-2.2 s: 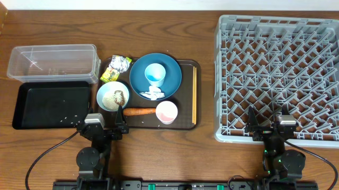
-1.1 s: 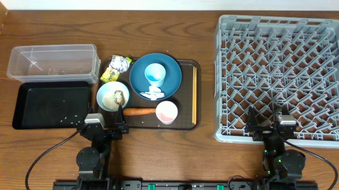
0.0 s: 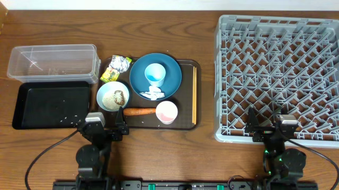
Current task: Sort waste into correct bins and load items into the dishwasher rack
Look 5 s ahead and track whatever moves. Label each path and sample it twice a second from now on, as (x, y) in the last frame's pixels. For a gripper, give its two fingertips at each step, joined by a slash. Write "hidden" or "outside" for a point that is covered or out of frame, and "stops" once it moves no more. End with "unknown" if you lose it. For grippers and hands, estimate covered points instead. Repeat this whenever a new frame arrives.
light blue cup: (155, 75) (155, 75) (155, 75) (155, 75) (154, 75) (154, 76) (156, 72) (161, 62) (186, 70) (204, 78) (211, 80)
robot's left gripper: (94, 110)/(121, 108) (94, 99)/(122, 95) (97, 92)/(124, 87) (122, 68)/(148, 67) (142, 70)/(161, 70) (142, 75)/(153, 74) (145, 74)/(145, 74) (146, 61)/(146, 61) (178, 70)/(178, 70) (195, 80)/(195, 79) (201, 83)/(201, 83)
robot's right gripper: (251, 109)/(279, 109) (255, 105)/(285, 107) (254, 99)/(283, 103) (254, 100)/(283, 104) (253, 103)/(282, 106) (253, 104)/(282, 108) (253, 105)/(282, 109) (253, 96)/(282, 98) (219, 95)/(231, 80) (210, 96)/(219, 77) (210, 91)/(215, 79)

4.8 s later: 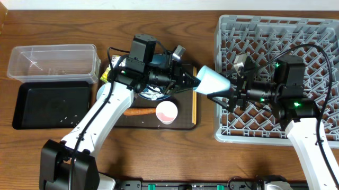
light blue cup: (212, 81) (211, 79) (210, 78) (211, 77) (211, 77) (215, 70) (251, 72) (314, 81) (332, 105) (327, 111) (324, 111)
robot's left gripper: (201, 83)/(201, 83) (201, 83)/(201, 83) (200, 82)/(201, 82) (202, 81)/(202, 81) (202, 82)/(203, 81) (184, 79)/(188, 78) (125, 78)/(134, 75) (109, 83)/(118, 80) stops
robot's right gripper: (209, 94)/(216, 77) (210, 91)/(215, 80) (210, 91)/(215, 79) (210, 88)/(216, 74) (210, 86)/(215, 74) (214, 78)/(223, 70) (251, 79)/(265, 79) (310, 87)/(328, 94) (337, 105)/outside (325, 104)/outside (313, 88)/(336, 107)

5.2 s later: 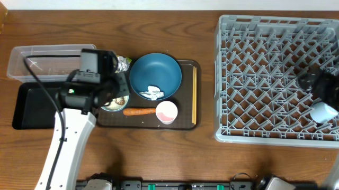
pink cup: (166, 112) (166, 112) (166, 112) (167, 113) (173, 78) (184, 78) (184, 79) (183, 80) (194, 76) (256, 77) (313, 84)
robot's left gripper: (119, 84)/(130, 82) (145, 105)/(156, 104) (157, 115)/(160, 115) (159, 114)/(160, 114) (164, 80)/(164, 80) (173, 82)/(174, 81) (174, 82)/(174, 82) (174, 82)/(174, 82) (163, 83)/(169, 80) (118, 88)/(128, 85) (113, 90)/(124, 87)
robot's right gripper: (298, 79)/(323, 94) (270, 83)/(297, 91) (270, 83)/(296, 91) (270, 84)/(297, 92) (256, 79)/(279, 81) (213, 83)/(223, 67) (187, 92)/(191, 68) (183, 89)/(184, 76) (189, 84)/(194, 74) (258, 70)/(272, 70) (310, 89)/(325, 95)

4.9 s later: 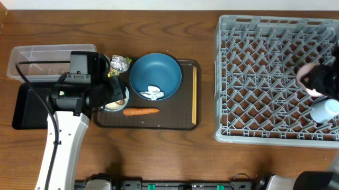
pink cup: (311, 79) (316, 95) (308, 98) stops
crumpled white tissue: (153, 93) (153, 93) (153, 93) (153, 93) (153, 93) hidden hidden hidden hidden (69, 68) (69, 68)
robot's left gripper: (114, 90)/(125, 87) (113, 91)/(124, 87) (113, 91)/(125, 87) (113, 90)/(126, 86) (138, 85)/(151, 83) (151, 94)/(155, 94) (133, 74)/(133, 74) (67, 47)/(69, 46) (76, 49)/(86, 44) (113, 52)/(125, 48) (118, 62)/(129, 58)
robot's right gripper: (306, 81)/(321, 87) (312, 93)/(327, 99) (302, 92)/(325, 102) (283, 69)/(305, 77) (252, 72)/(276, 74) (253, 73)/(277, 75) (255, 75)/(279, 78) (255, 76)/(280, 79) stops

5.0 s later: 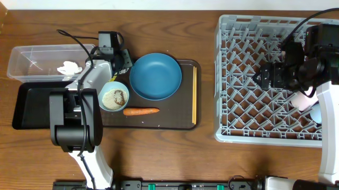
yellow and silver foil wrapper: (116, 69) (116, 71) (112, 67) (101, 57) (92, 52) (116, 64) (123, 66) stops
robot's left gripper: (118, 62)/(129, 58) (122, 67)/(127, 65) (123, 64)/(124, 64) (98, 37)/(99, 37) (59, 41)/(60, 40) (50, 46)/(53, 44) (82, 45)/(94, 39) (108, 52)/(120, 48) (121, 49)/(134, 45) (122, 53)/(135, 50) (129, 53)/(130, 53)

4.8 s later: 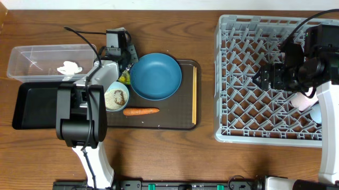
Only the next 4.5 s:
yellow and silver foil wrapper: (123, 68) (121, 68) (76, 65) (53, 69) stops
robot's left gripper: (129, 52)/(130, 52) (123, 43)/(123, 43) (67, 37)/(69, 37) (56, 48)/(69, 39) (109, 71)/(122, 65) (116, 87)/(132, 83) (78, 103)/(102, 91) stops
robot's right gripper: (255, 80)/(280, 82) (255, 80)/(280, 83) (255, 82)/(280, 84) (255, 83)/(280, 85) (253, 83)/(281, 86) (249, 80)/(276, 82) (190, 62)/(215, 54) (166, 75)/(188, 69) (174, 80)/(181, 79) (177, 78)/(177, 78)

